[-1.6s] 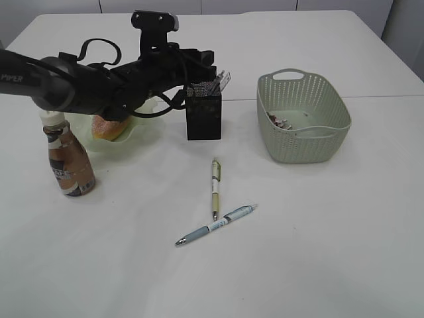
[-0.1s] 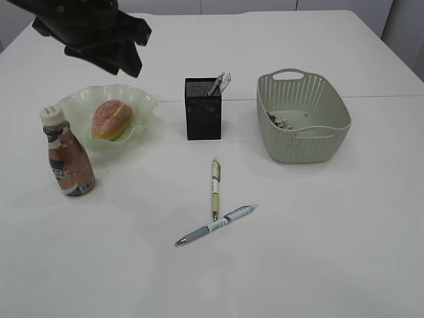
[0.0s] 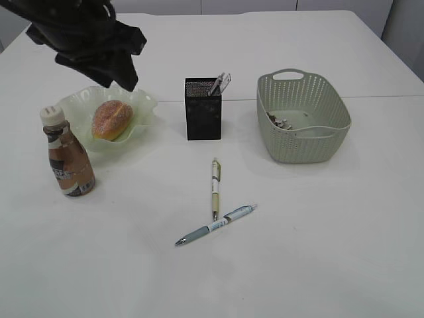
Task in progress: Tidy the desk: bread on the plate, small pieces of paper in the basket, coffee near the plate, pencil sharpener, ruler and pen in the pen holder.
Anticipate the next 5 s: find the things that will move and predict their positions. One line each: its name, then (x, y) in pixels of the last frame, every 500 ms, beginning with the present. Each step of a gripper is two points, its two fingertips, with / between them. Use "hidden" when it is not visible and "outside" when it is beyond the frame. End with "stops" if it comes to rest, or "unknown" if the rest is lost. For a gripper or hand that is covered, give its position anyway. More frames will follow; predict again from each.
robot's left gripper: (124, 83)/(143, 86) (75, 31)/(106, 35) outside/(9, 31) outside outside stops
robot's right gripper: outside (414, 248)/outside (324, 195)/(362, 190) (244, 166)/(277, 166) (207, 147)/(236, 148) (201, 166)/(228, 166) (206, 183)/(232, 183) (207, 189)/(233, 188) (202, 188)/(227, 187) (201, 190)/(226, 189) (201, 192)/(226, 191)

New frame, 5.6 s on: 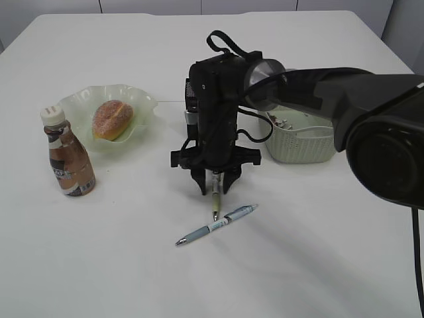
cream and white pen: (216, 189) (214, 188) (204, 157) (186, 130) (192, 71) (201, 52) (209, 43) (216, 34) (208, 28) (200, 30) (200, 43)
robot's right gripper: (204, 192)/(225, 191) (210, 191)/(215, 191) (202, 161)/(208, 161) (182, 127)/(188, 125) (190, 77)/(195, 75) (190, 10)/(195, 7) outside (216, 16)/(221, 13) (207, 27)/(212, 26) (199, 27)/(204, 27) (201, 50)/(205, 49)

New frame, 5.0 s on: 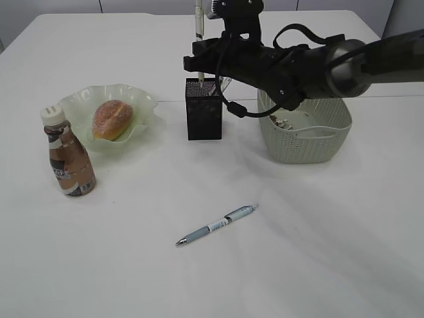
cream and white pen: (200, 43) (199, 48) (205, 54) (203, 85) (203, 99) stops
robot's right gripper: (201, 50)/(205, 49) (199, 55)/(203, 54) (204, 61)/(208, 60) (198, 64)/(210, 60) (199, 66)/(216, 61) (237, 45)/(257, 38) (309, 59)/(335, 52) (307, 68)/(334, 62) (339, 16)/(369, 11) (407, 66)/outside outside

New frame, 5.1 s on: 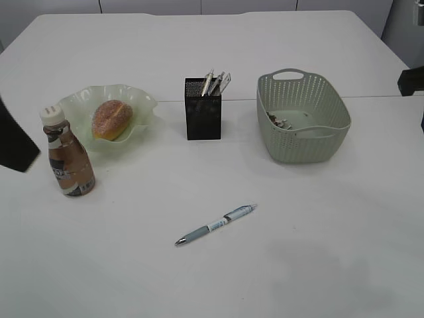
blue-grey pen: (217, 225) (217, 225) (217, 225) (217, 225) (217, 225) (217, 225) (217, 225) (214, 220) (209, 210) (204, 200) (184, 182)
robot's left gripper: (2, 150)/(22, 156) (130, 182)/(148, 194) (188, 155)/(206, 169) (205, 197)/(219, 213) (219, 212)/(232, 229) (222, 221)/(234, 237) (224, 225)/(236, 239) (225, 226)/(235, 239) (228, 233)/(231, 236) (216, 224)/(219, 226) (198, 204)/(202, 206)

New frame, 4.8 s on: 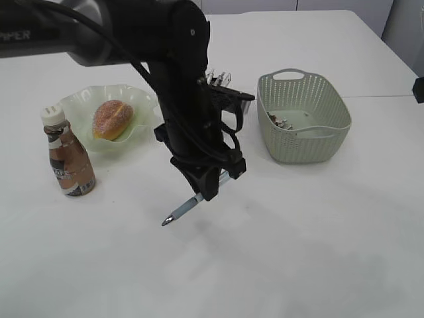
blue-grey pen: (201, 195) (164, 168) (149, 123) (174, 74) (202, 42) (200, 32) (207, 29) (206, 35) (204, 42) (202, 50) (203, 58)
robot's left gripper: (216, 200)/(219, 202) (167, 204)/(170, 206) (154, 130)/(158, 133) (174, 80)/(178, 82) (217, 47)/(220, 48) (217, 32)/(220, 33) (221, 27)/(224, 28) (227, 45)/(230, 46) (216, 45)/(219, 46) (217, 53)/(220, 54) (217, 61)/(221, 61)

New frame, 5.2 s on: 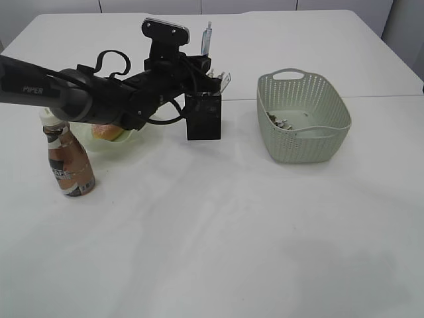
cream and white pen: (203, 99) (203, 99) (203, 99) hidden (193, 98) stops
blue-grey pen: (203, 61) (202, 65) (202, 77) (204, 96) stops
robot's left gripper: (217, 63)/(220, 64) (215, 70)/(218, 70) (211, 69)/(221, 71) (204, 68)/(224, 73) (180, 34)/(203, 39) (97, 13)/(125, 20) outside outside outside stops

